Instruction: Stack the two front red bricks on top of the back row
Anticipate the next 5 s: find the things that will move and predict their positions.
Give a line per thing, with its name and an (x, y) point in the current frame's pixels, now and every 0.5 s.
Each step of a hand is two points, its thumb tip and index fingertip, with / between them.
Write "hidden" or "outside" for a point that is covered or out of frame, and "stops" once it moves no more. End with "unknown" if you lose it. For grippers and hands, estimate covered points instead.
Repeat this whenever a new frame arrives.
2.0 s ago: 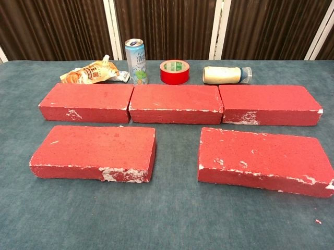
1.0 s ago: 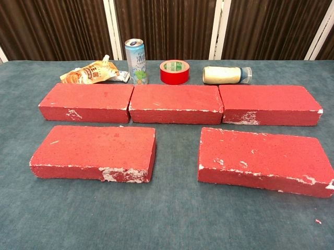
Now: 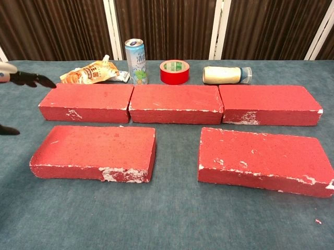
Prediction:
red brick with large white patch: (95, 154) (95, 154) (95, 154) (95, 154) (95, 154) (95, 154) (95, 154) (95, 153) (94, 150) (87, 143) (78, 114)
left robot hand: (19, 133)/(55, 87) (38, 150)/(70, 100) (58, 168)/(89, 117) (81, 168)/(106, 118) (93, 172)/(115, 124) (97, 172)/(118, 125) (95, 172)/(116, 126) (97, 174)/(119, 126) (96, 171)/(117, 124) (89, 164)/(110, 117) (81, 135)/(101, 87)

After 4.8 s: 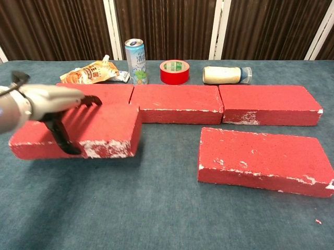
red brick with large white patch: (78, 131) (77, 88) (105, 83) (131, 80) (140, 83) (143, 83) (137, 85) (134, 88) stops
left robot hand: (80, 153)/(101, 105) (81, 109)/(101, 60) (110, 101)/(125, 60) (136, 95)/(147, 60) (146, 98)/(155, 63) (148, 98)/(157, 64) (143, 99)/(152, 65) (139, 102)/(148, 69) (137, 103)/(147, 70) (136, 103)/(147, 71) (139, 100)/(150, 67)

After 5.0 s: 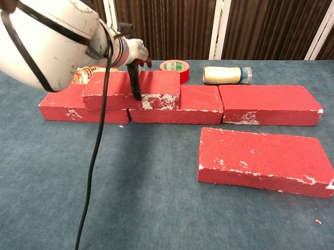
left robot hand: (139, 100)/(150, 67) (138, 68)/(149, 26) (41, 37)/(47, 0) outside outside outside outside outside outside outside outside
right robot hand: outside outside outside outside (333, 161)/(318, 97) (302, 171)/(267, 104) (298, 176)/(261, 110) (294, 181)/(256, 117) (290, 184)/(254, 123) (287, 188)/(253, 130) (280, 192)/(247, 131)

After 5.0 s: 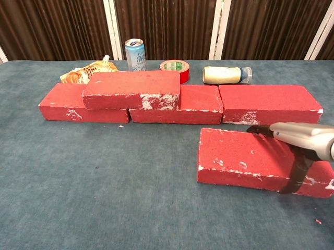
red brick with small white chips: (264, 162) (255, 155) (252, 104) (246, 73) (237, 76) (232, 84) (229, 88) (229, 89) stops
right robot hand: (280, 192)/(247, 131) (268, 183)/(240, 123) (264, 126)/(239, 77) (258, 91)/(235, 49) (250, 92)/(226, 54) (245, 99)/(219, 64) (243, 103)/(216, 69) (243, 104)/(216, 70) (241, 104)/(215, 70) stops

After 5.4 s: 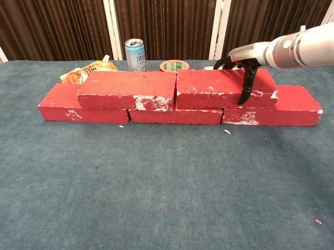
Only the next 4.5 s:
right robot hand: (239, 104)/(213, 70) (235, 102)/(211, 67) (235, 103)/(211, 68) (236, 103)/(211, 68) (235, 102)/(210, 67) (235, 102)/(209, 68) (235, 93)/(210, 58) (277, 56)/(257, 21) outside outside

